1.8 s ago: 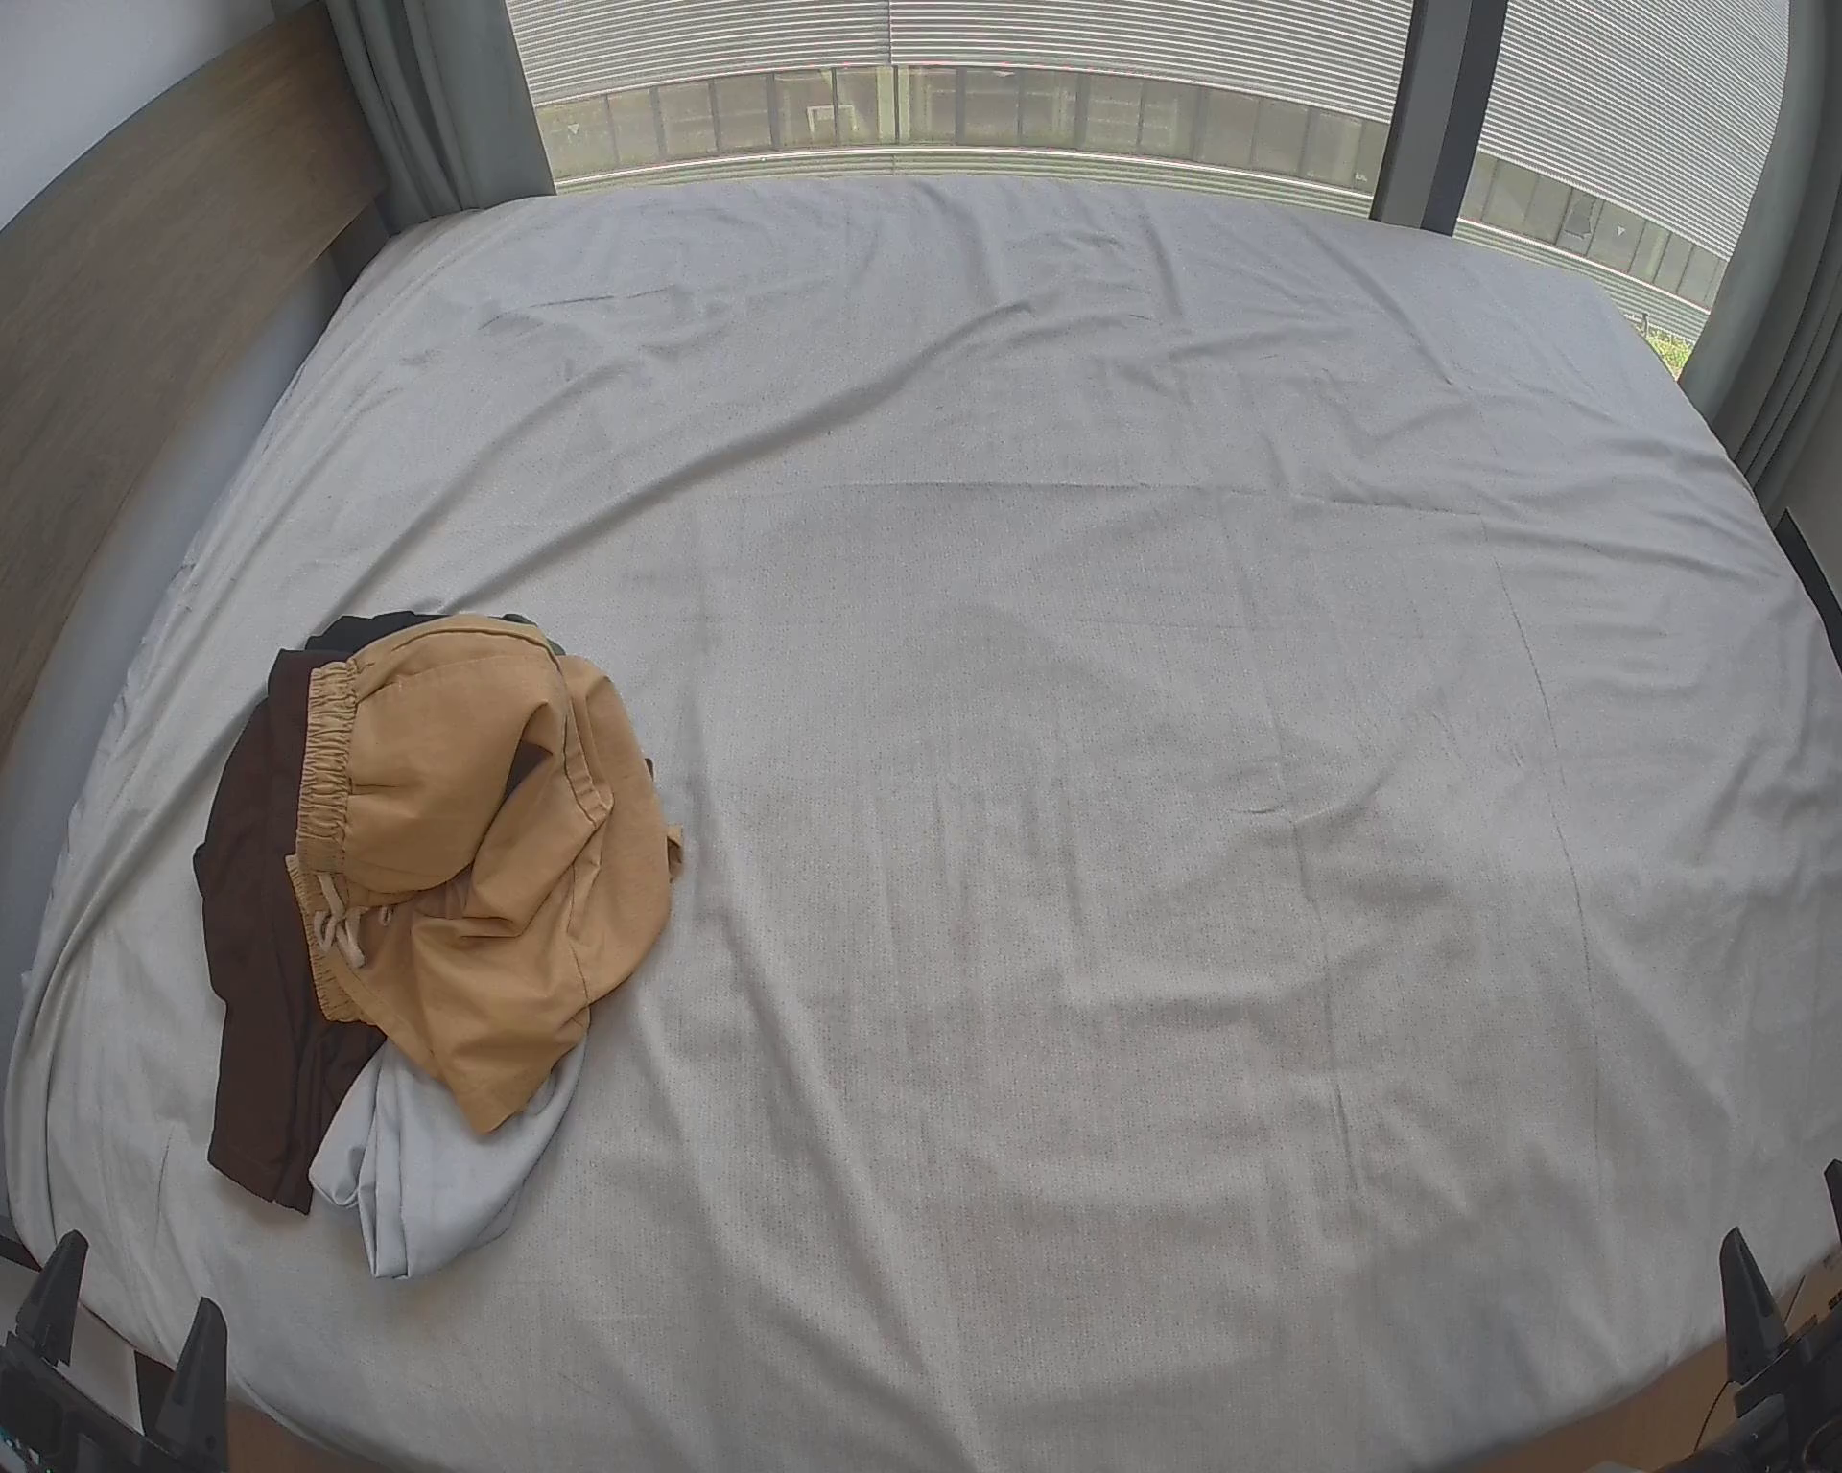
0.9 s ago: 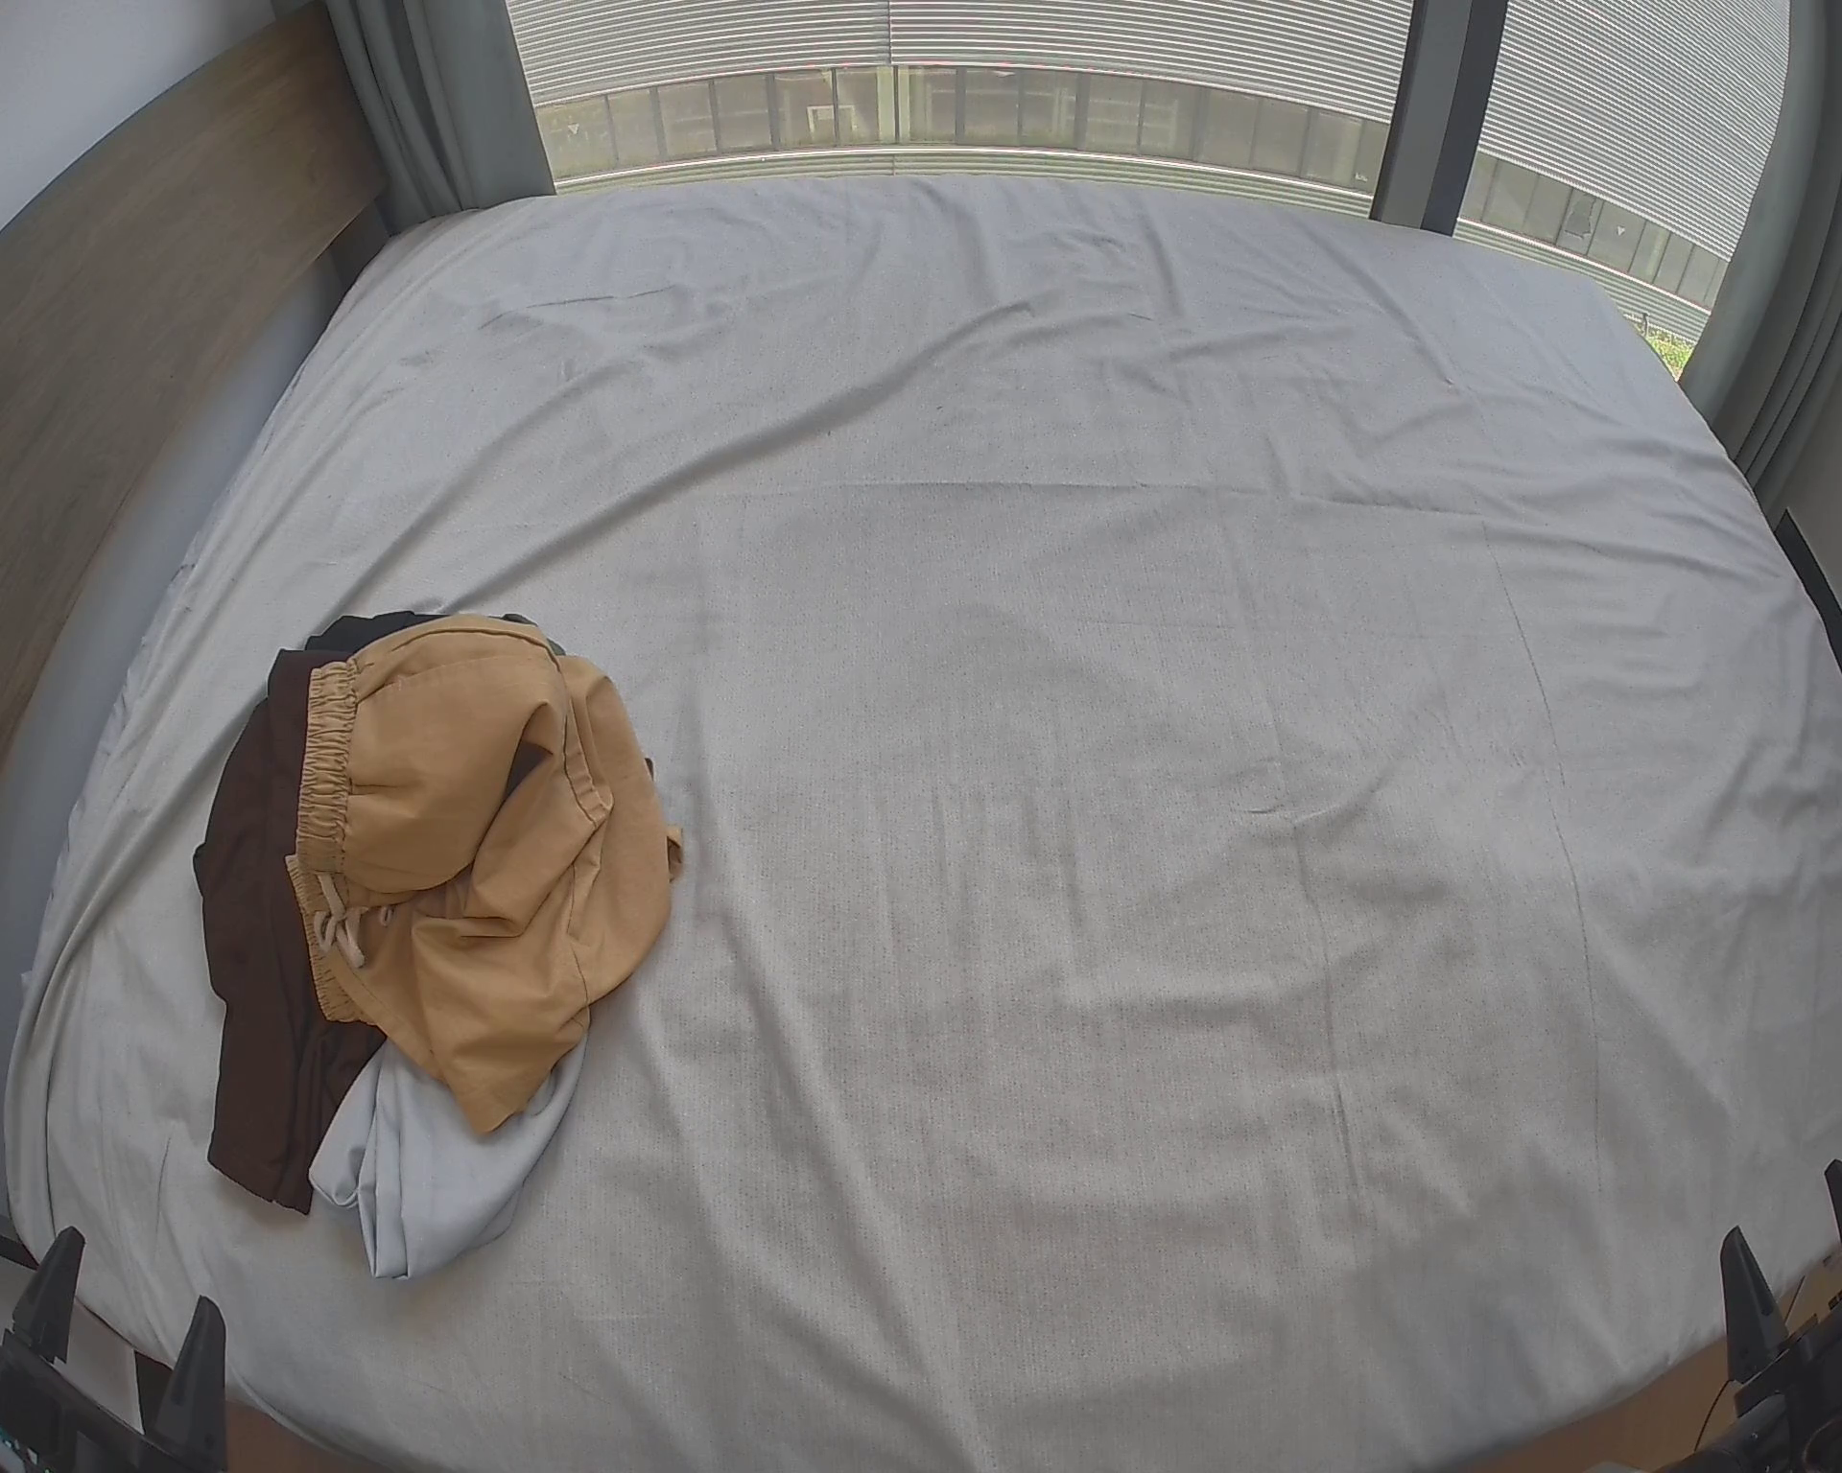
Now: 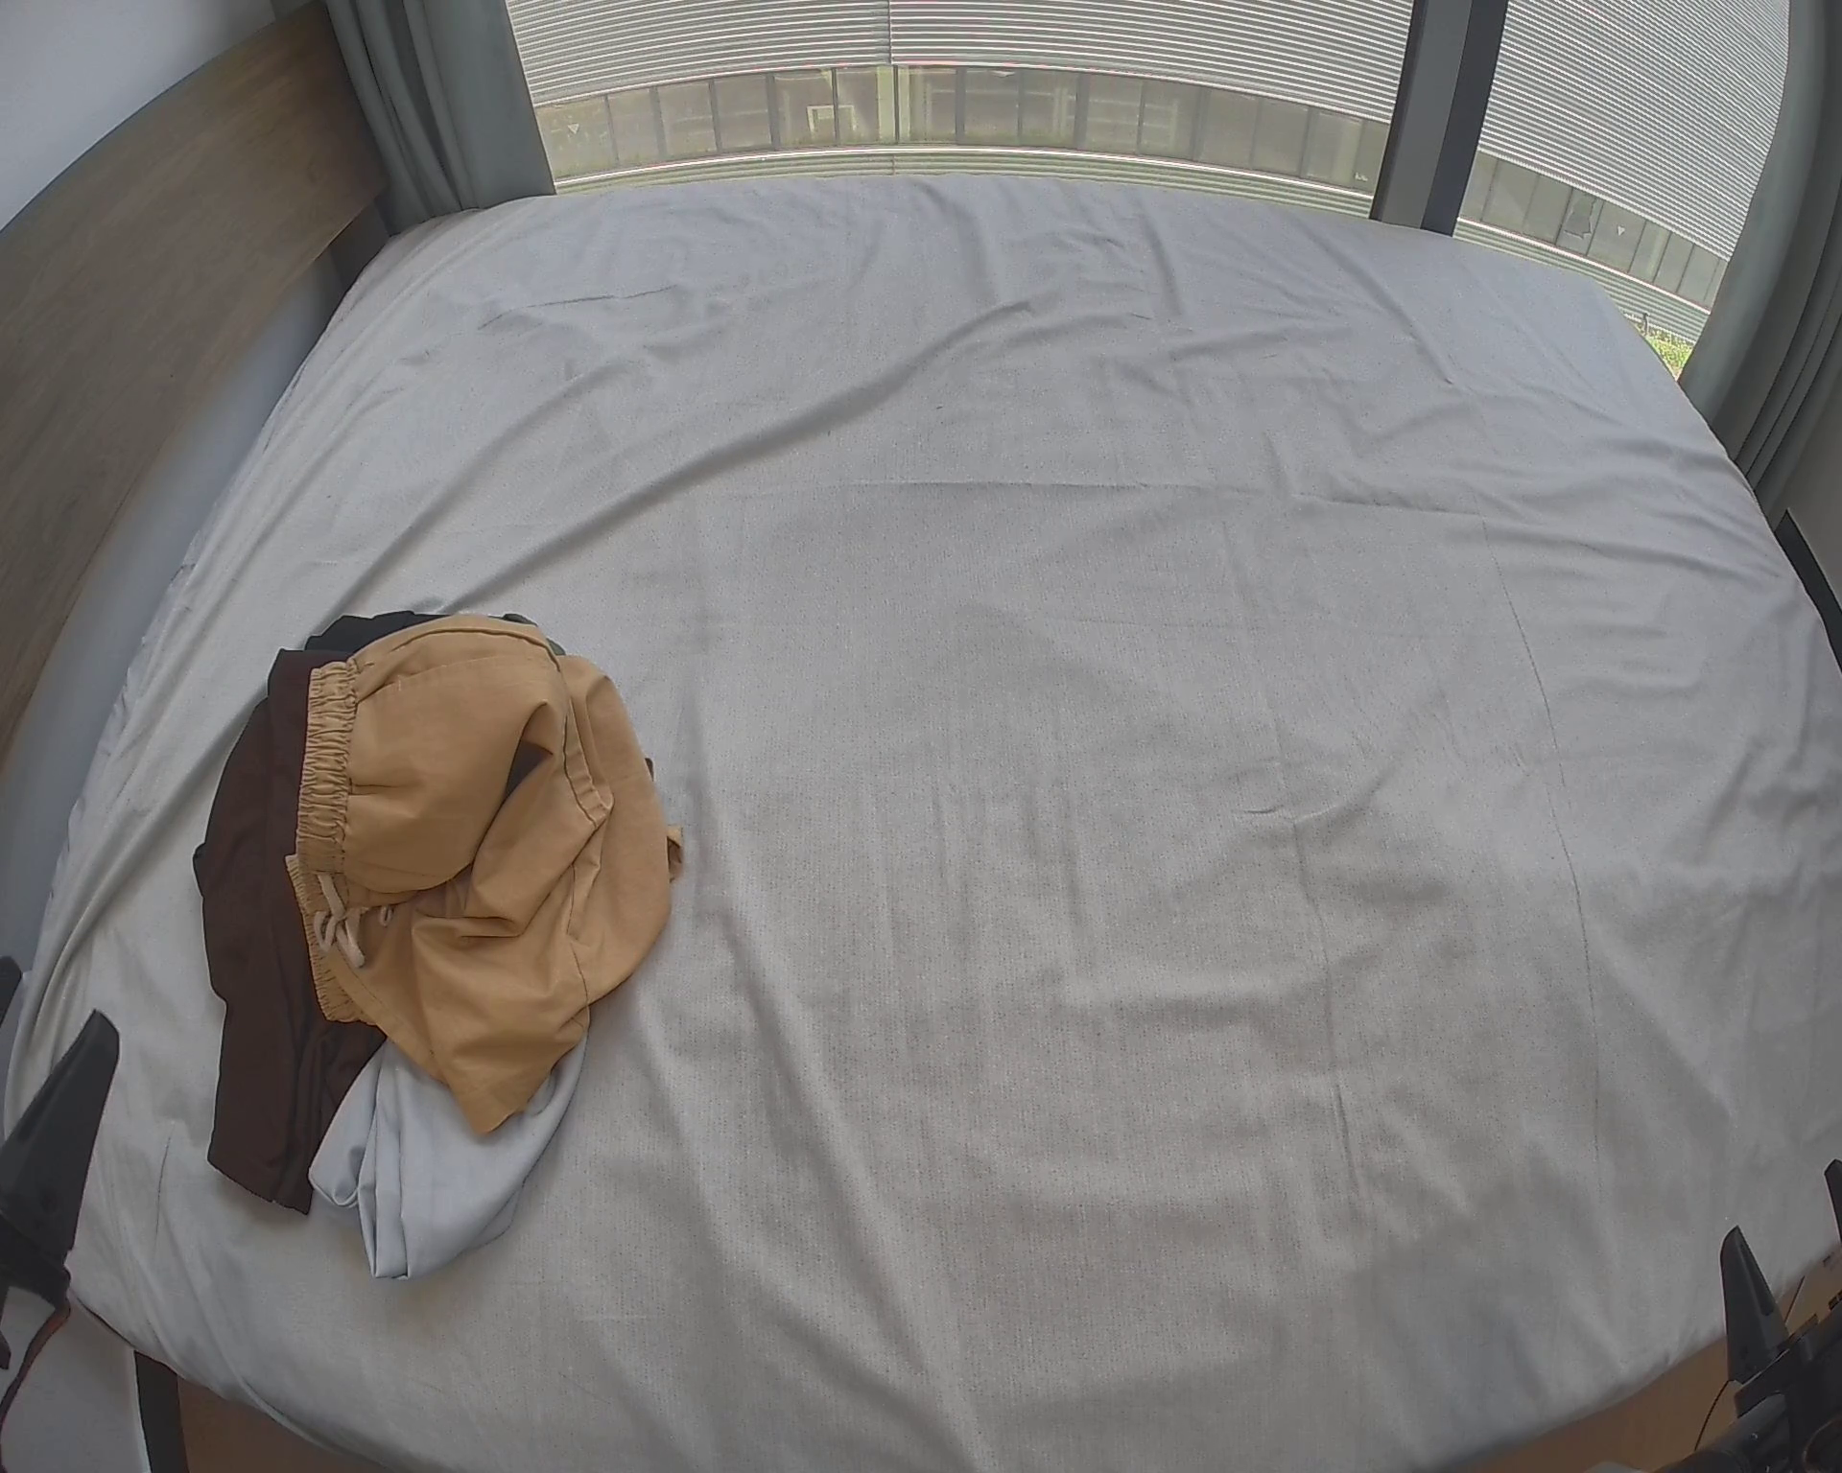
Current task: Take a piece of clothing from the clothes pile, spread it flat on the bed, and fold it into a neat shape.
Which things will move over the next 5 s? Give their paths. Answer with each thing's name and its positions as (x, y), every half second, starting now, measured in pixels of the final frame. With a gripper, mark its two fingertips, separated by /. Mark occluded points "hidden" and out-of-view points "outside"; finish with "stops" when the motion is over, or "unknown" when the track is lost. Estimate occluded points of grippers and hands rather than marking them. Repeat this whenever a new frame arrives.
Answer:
robot's left gripper: (11, 965)/(99, 1025) (142, 799)/(231, 812) (255, 724)/(354, 712) (273, 723)/(368, 692) (264, 740)/(336, 685) (291, 742)/(361, 689) (348, 744)/(415, 687) (355, 701)/(413, 632) (381, 673)/(397, 654) (385, 634)/(388, 629) (433, 591)/(436, 587)

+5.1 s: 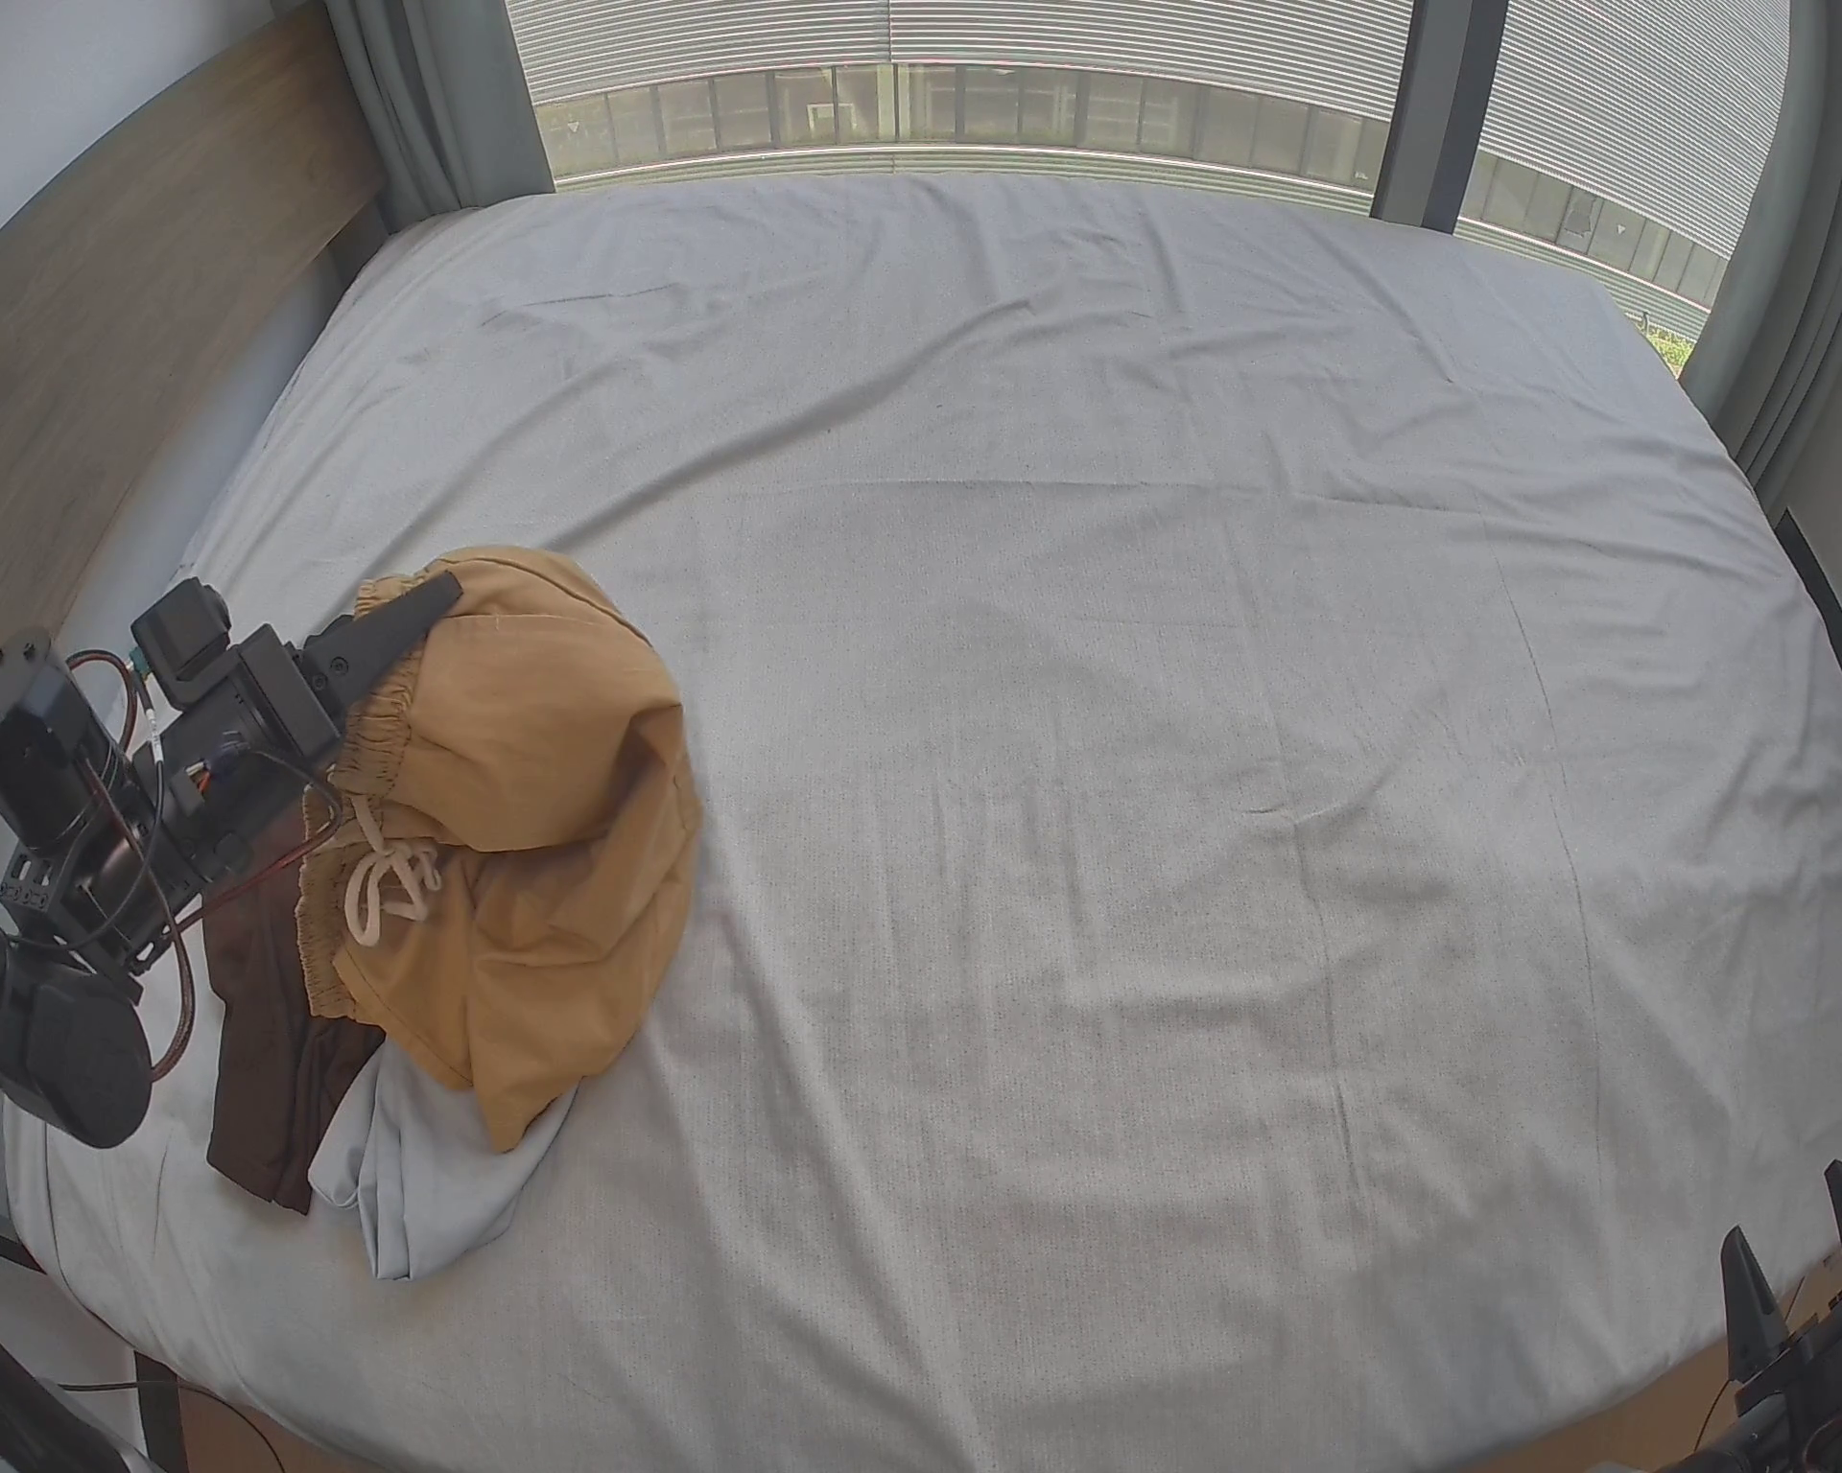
tan drawstring shorts: (504, 829) (550, 823) (613, 854) (705, 872) (826, 791) (924, 705) (904, 639) (961, 630) (960, 689) (959, 747) (951, 767)
robot's left gripper: (445, 586)/(448, 583) (509, 568)/(511, 566) (619, 633)/(622, 634) (781, 637)/(787, 640) (902, 477)/(908, 476) (914, 255)/(917, 247) (871, 97)/(872, 86) (957, 90)/(960, 78) (928, 290)/(932, 284) (975, 422)/(982, 422) (927, 382)/(933, 381)

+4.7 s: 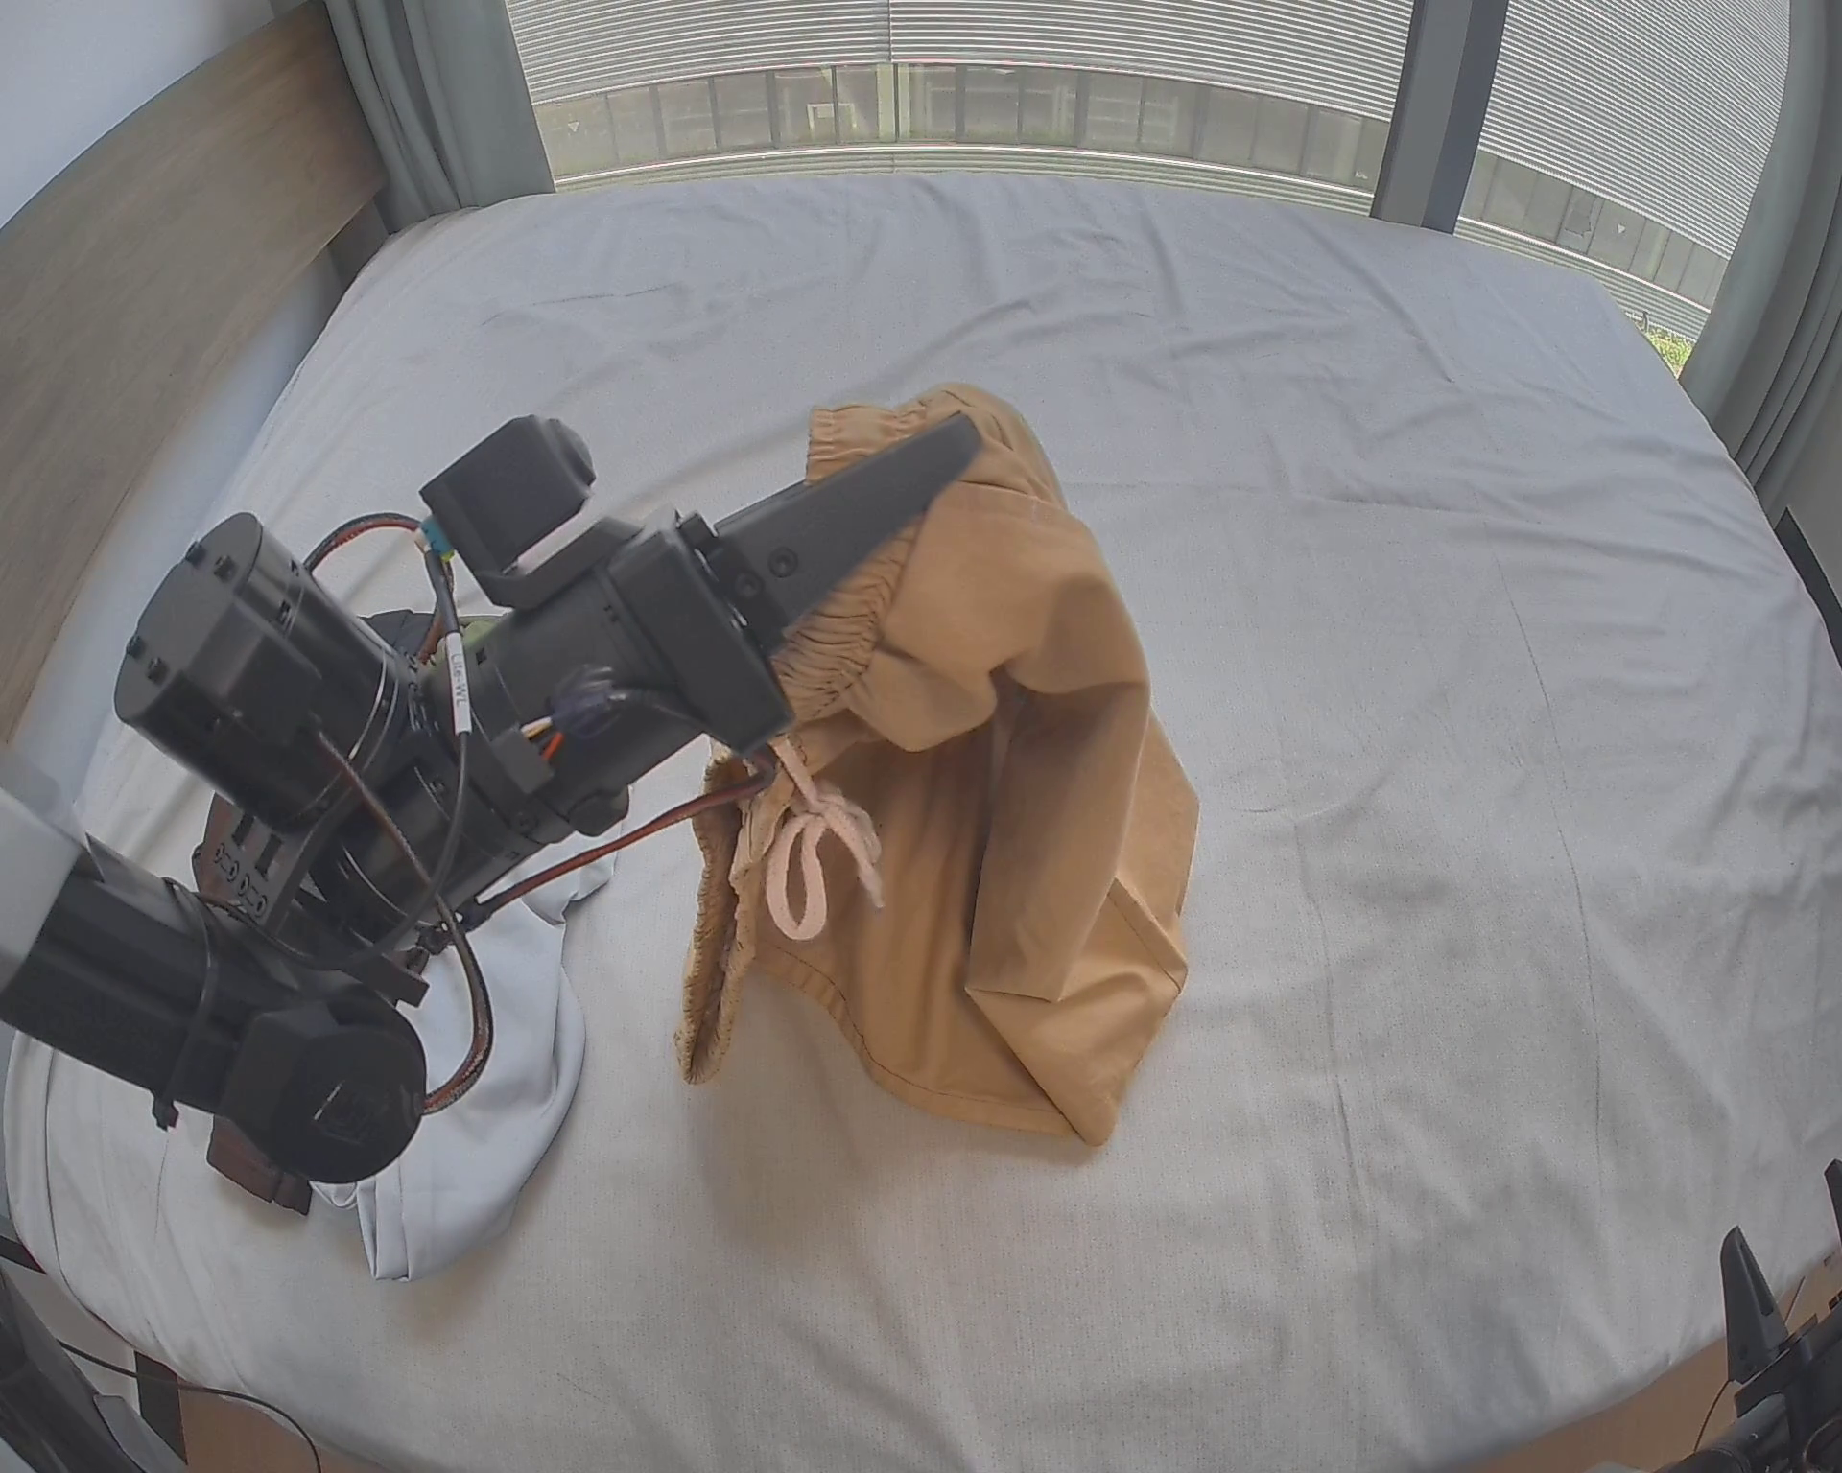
tan drawstring shorts: (958, 771) (947, 764) (935, 757) (931, 751) (927, 739) (908, 736) (893, 736) stops
robot's left gripper: (957, 424)/(964, 424) (926, 381)/(932, 380) (914, 373)/(920, 372) (904, 363)/(910, 362) (878, 322)/(883, 321) (816, 316)/(821, 314) (805, 319)/(811, 317) (806, 319)/(811, 317) (796, 306)/(802, 304) (787, 298)/(793, 296) (787, 294)/(792, 292)
robot's right gripper: (1742, 1223)/(1836, 1160) (1743, 1222)/(1836, 1160) outside outside (1705, 690)/(1724, 682) (1462, 774)/(1521, 764) (1425, 982)/(1476, 980) (1290, 865)/(1353, 873) (1198, 934)/(1275, 942) (1146, 962)/(1225, 979) (1099, 982)/(1178, 1000)

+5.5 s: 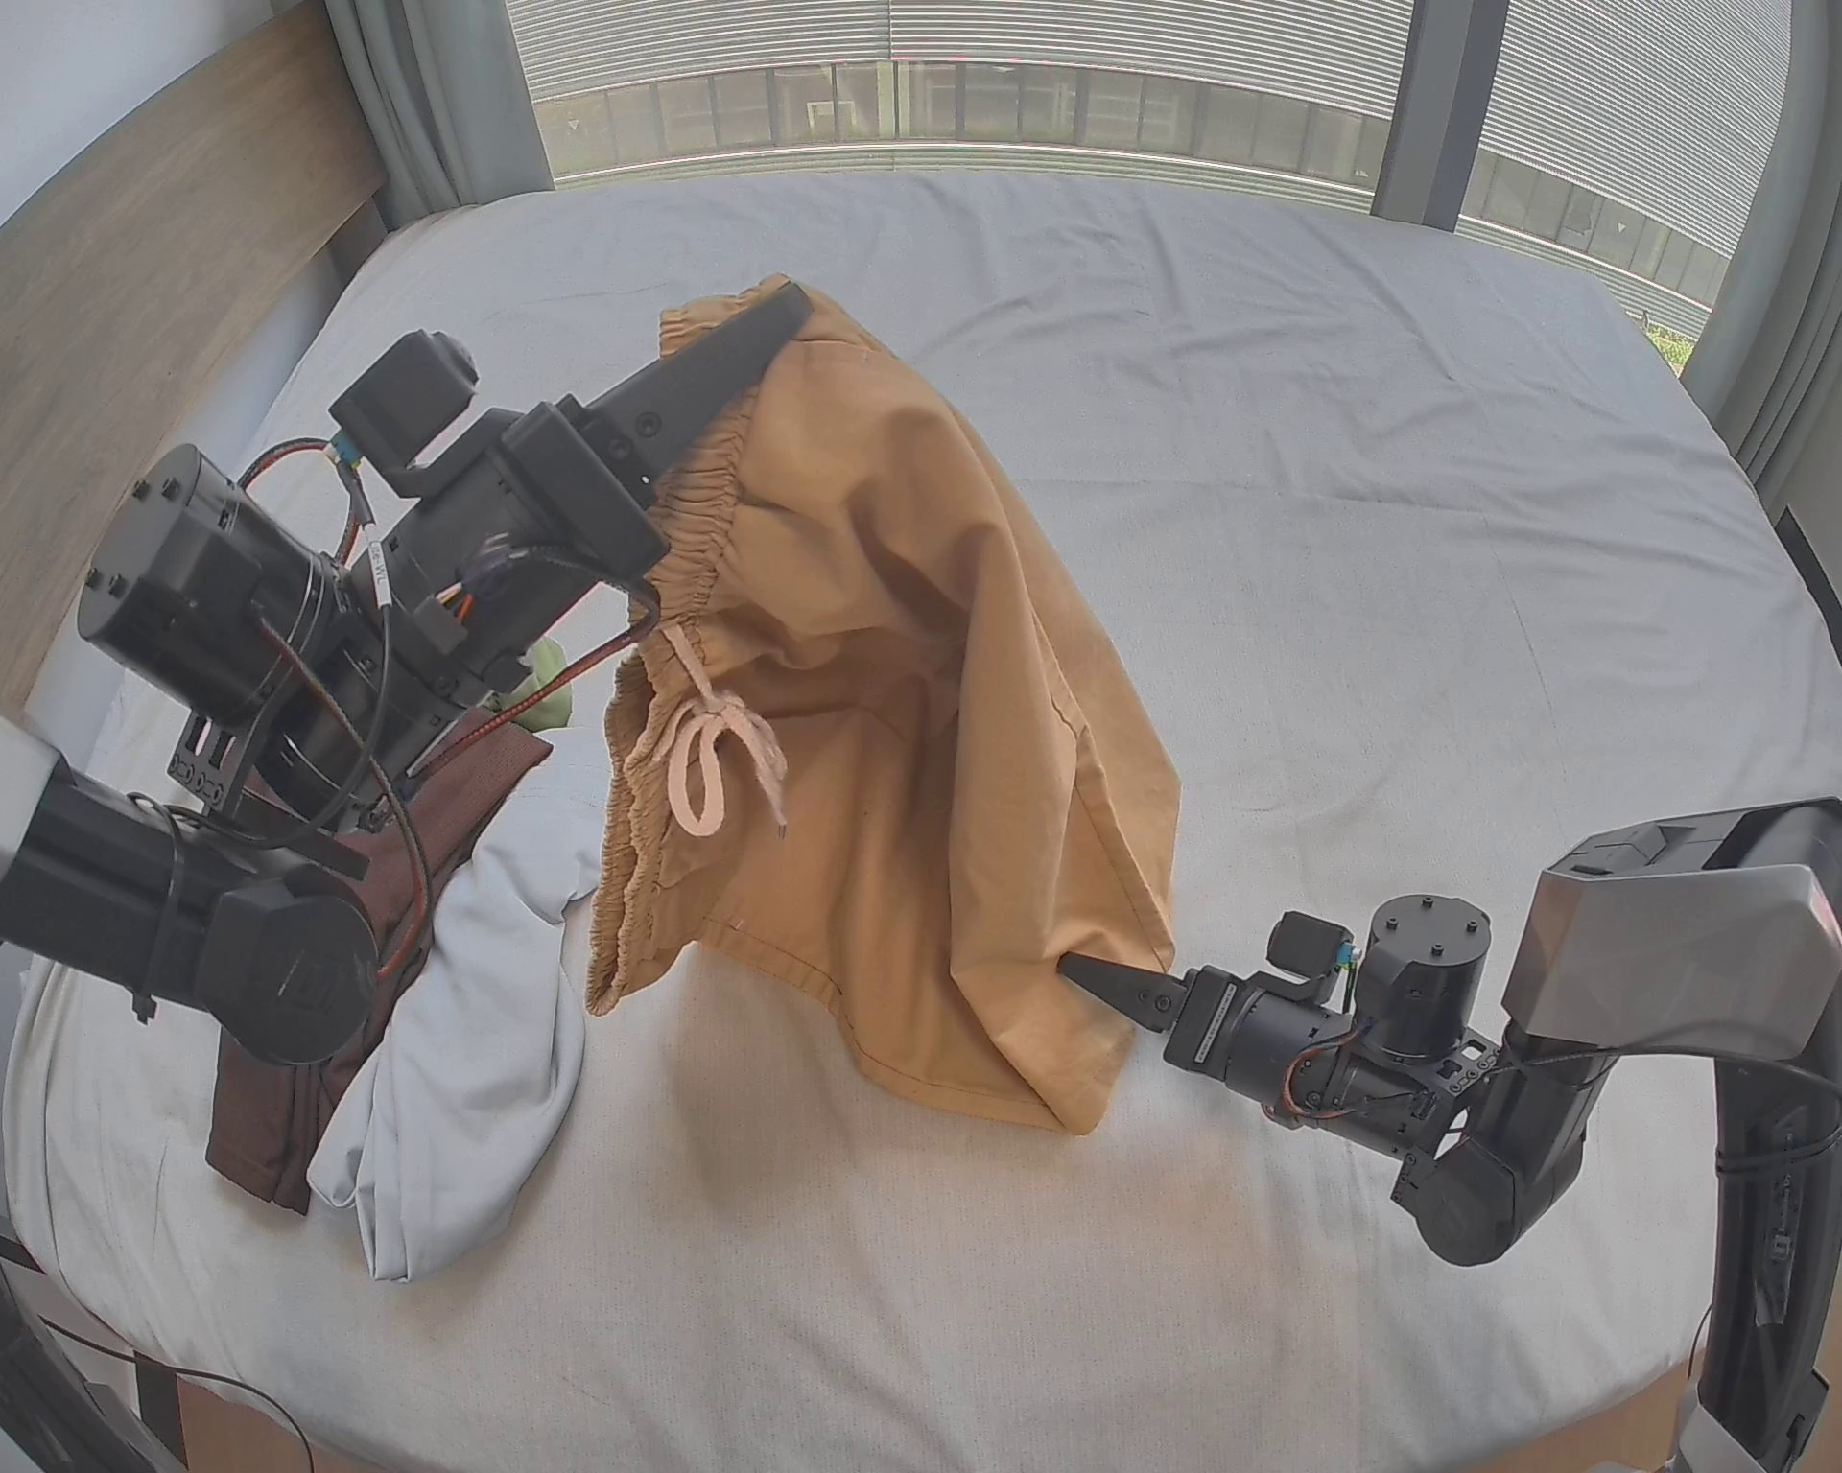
tan drawstring shorts: (884, 728) (869, 728) (858, 748) (857, 749) (856, 750) (862, 751) (899, 751) (958, 765) (982, 796) (980, 837) (960, 858)
robot's left gripper: (787, 296)/(793, 295) (757, 311)/(763, 309) (732, 352)/(737, 350) (737, 363)/(742, 361) (737, 361)/(742, 359) (737, 374)/(742, 373) (705, 433)/(709, 431) (697, 539)/(700, 538) (676, 611)/(680, 610) (688, 678)/(692, 678) (681, 674)/(685, 674)
robot's right gripper: (1069, 952)/(1144, 982) (1090, 906)/(1159, 944) (1159, 834)/(1215, 886) (1101, 879)/(1163, 926) (1065, 875)/(1128, 917) (1128, 852)/(1131, 854) (1259, 734)/(1261, 736) (1380, 604)/(1380, 606) (1449, 646)/(1449, 648) (1386, 790)/(1387, 791) (1342, 902)/(1343, 903)

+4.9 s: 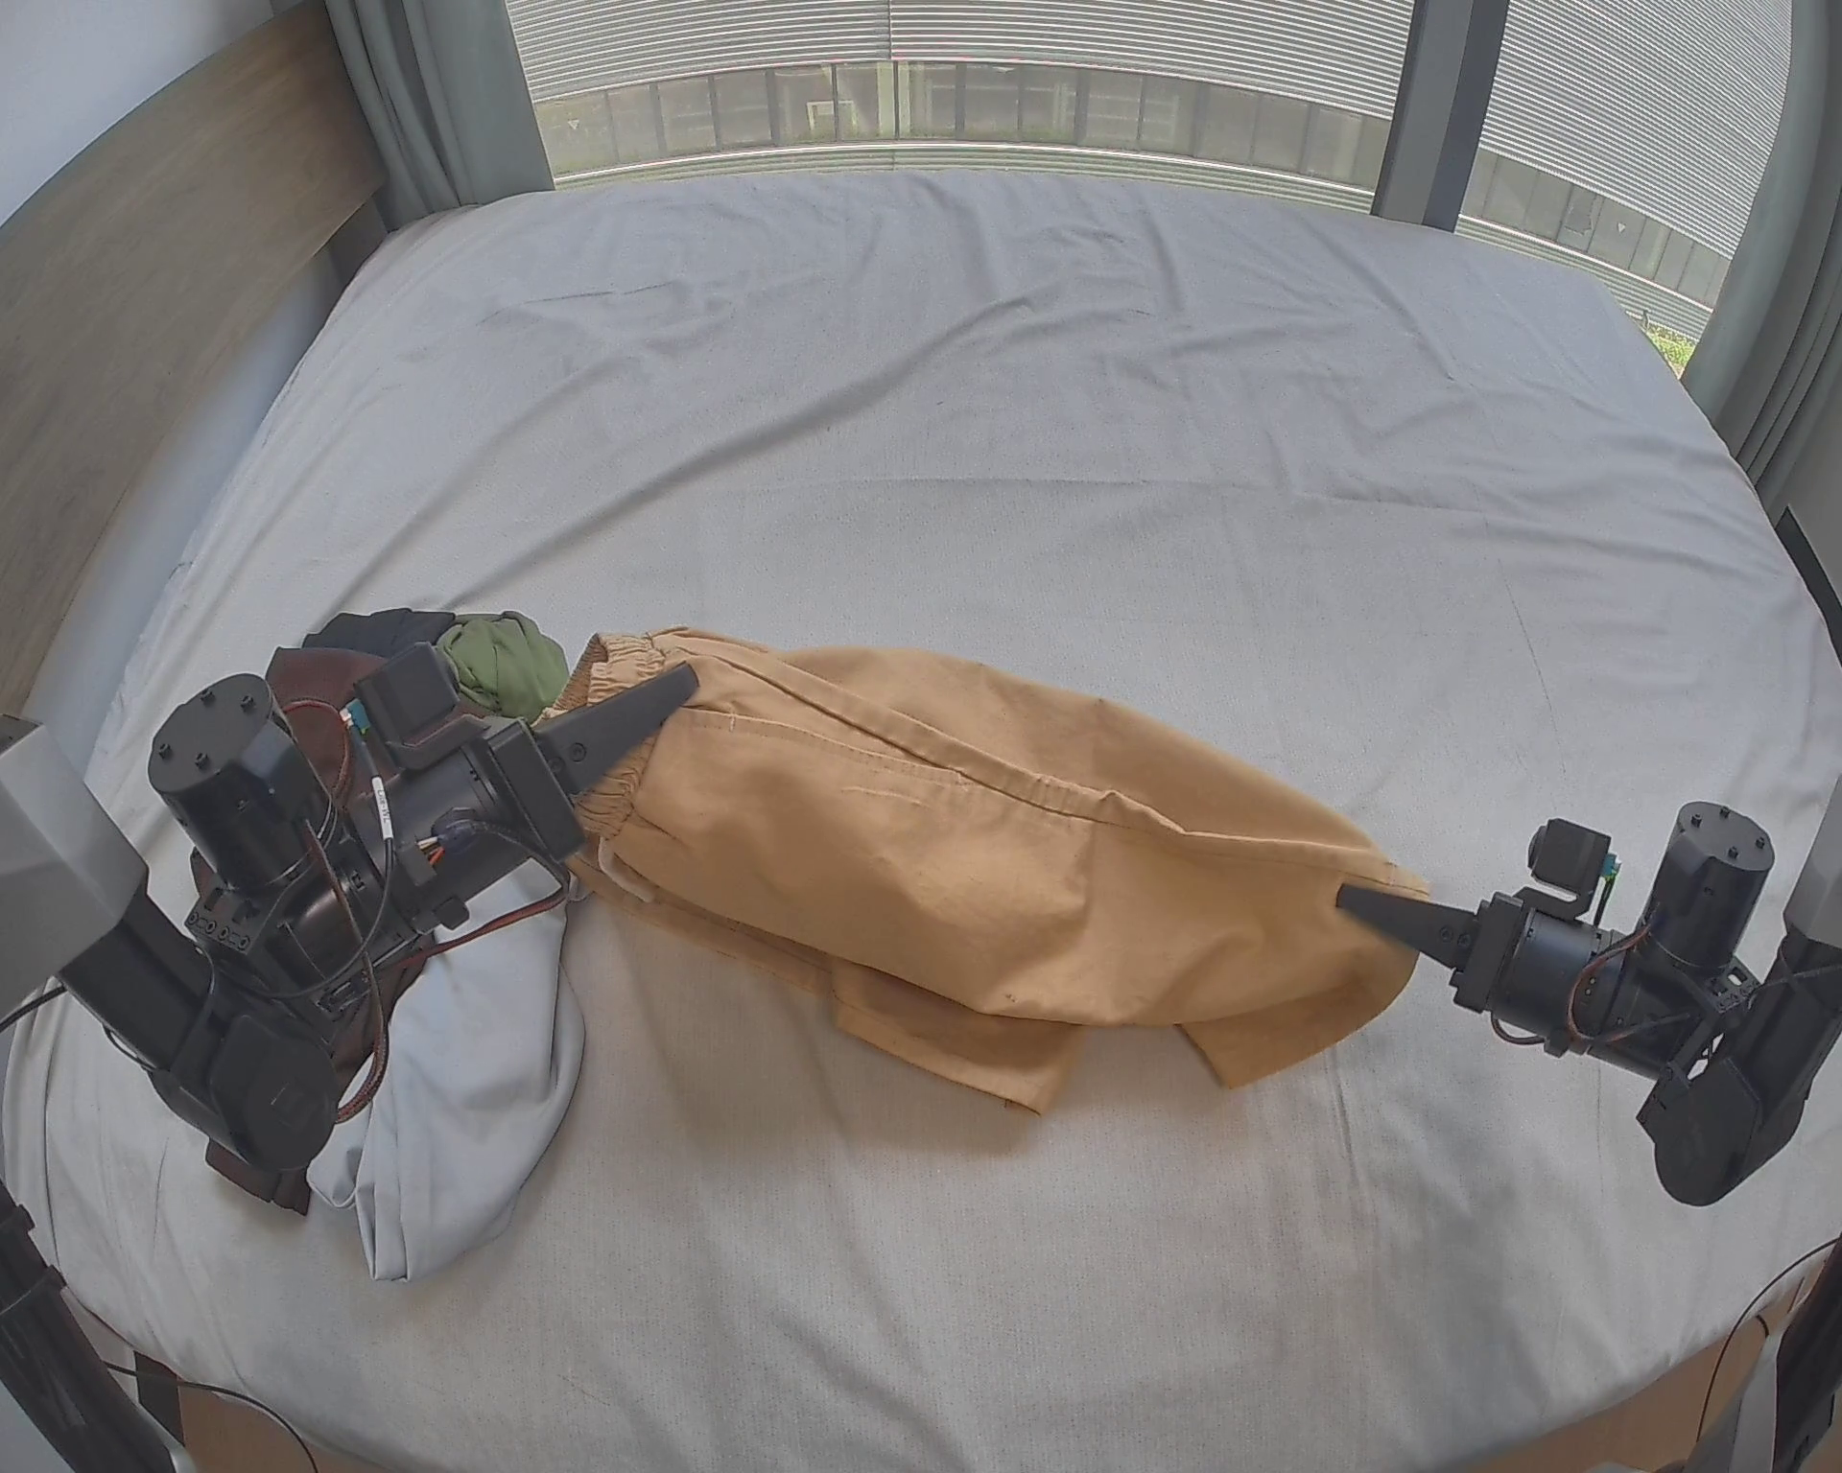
tan drawstring shorts: (961, 857) (956, 863) (956, 863) (956, 863) (956, 860) (958, 852) (978, 806) (976, 766) (965, 728) (971, 706) (974, 695)
robot's left gripper: (682, 675)/(686, 675) (682, 671)/(687, 671) (684, 674)/(689, 674) (685, 672)/(690, 672) (692, 676)/(696, 676) (694, 665)/(698, 665) (706, 586)/(710, 586) (676, 512)/(680, 512) (607, 429)/(611, 428) (568, 430)/(571, 429) (548, 445)/(552, 443)
robot's right gripper: (1347, 883)/(1348, 884) (1312, 914)/(1338, 911) (1300, 847)/(1337, 855) (1278, 842)/(1314, 854) (1273, 827)/(1290, 833) (1289, 809)/(1291, 810) (1333, 700)/(1335, 701) (1384, 622)/(1385, 622) (1434, 551)/(1436, 552) (1490, 510)/(1491, 511) (1507, 495)/(1508, 497)

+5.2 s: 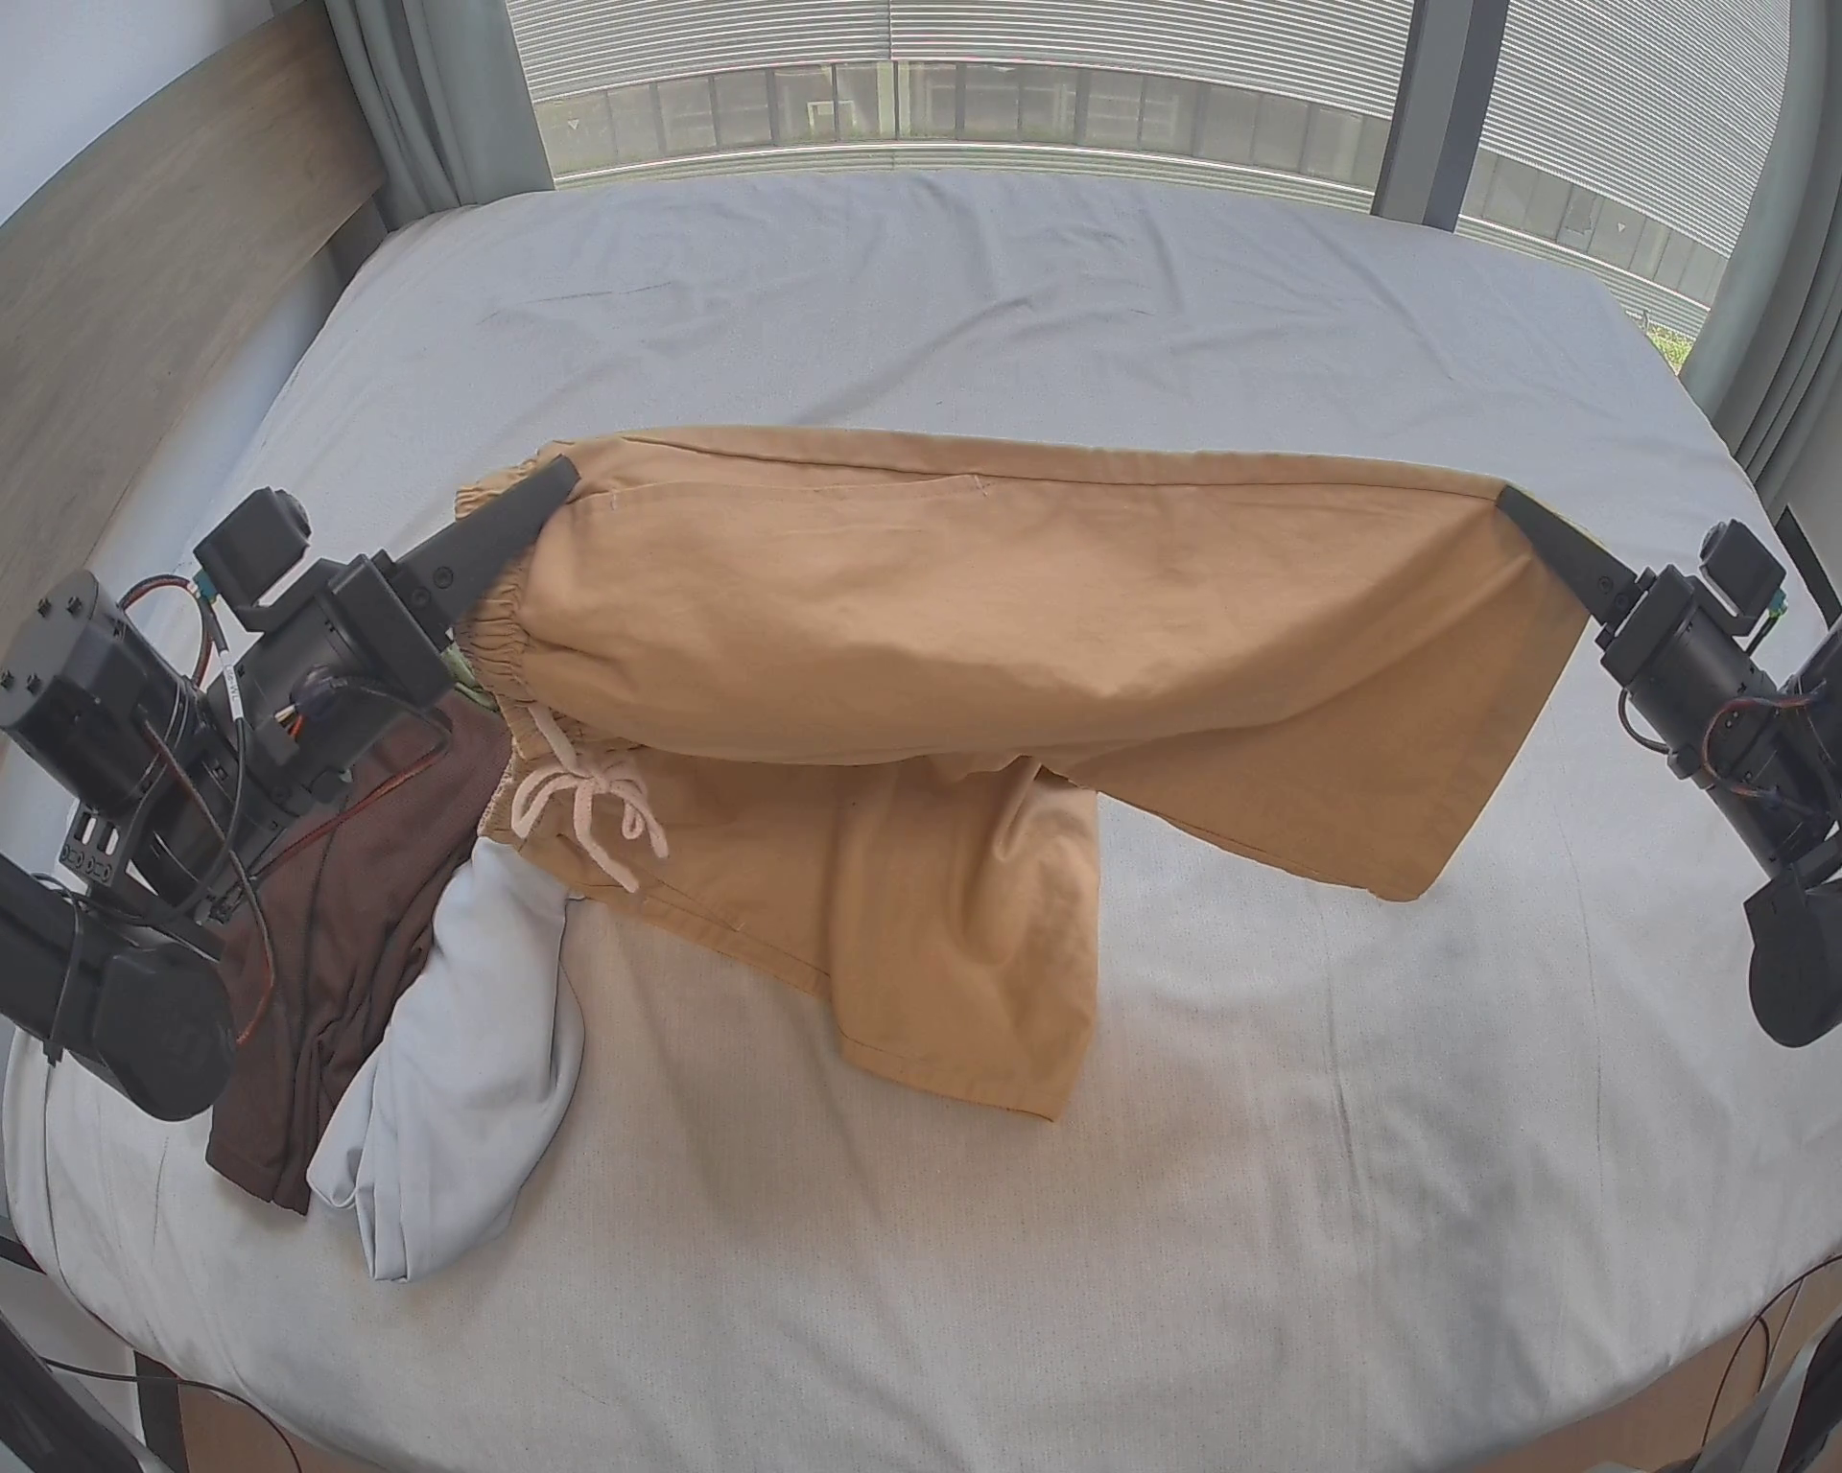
tan drawstring shorts: (976, 691) (977, 657) (973, 652) (969, 657) (951, 649) (933, 654) (927, 661) (924, 669) (920, 711) (915, 751) (915, 751)
robot's left gripper: (559, 470)/(562, 469) (519, 459)/(523, 457) (509, 447)/(513, 446) (514, 429)/(518, 428) (507, 407)/(512, 404) (557, 404)/(562, 402) (588, 409)/(592, 407) (603, 407)/(607, 405) (595, 416)/(629, 403) (568, 418)/(642, 387) (556, 480)/(631, 448)
robot's right gripper: (1516, 484)/(1517, 486) (1553, 439)/(1554, 442) (1554, 439)/(1555, 441) (1516, 446)/(1517, 448) (1440, 423)/(1442, 426) (1384, 439)/(1387, 441) (1356, 444)/(1359, 446) (1333, 444)/(1336, 446) (1324, 449)/(1327, 451) (1297, 414)/(1351, 450) (1256, 544)/(1321, 569)

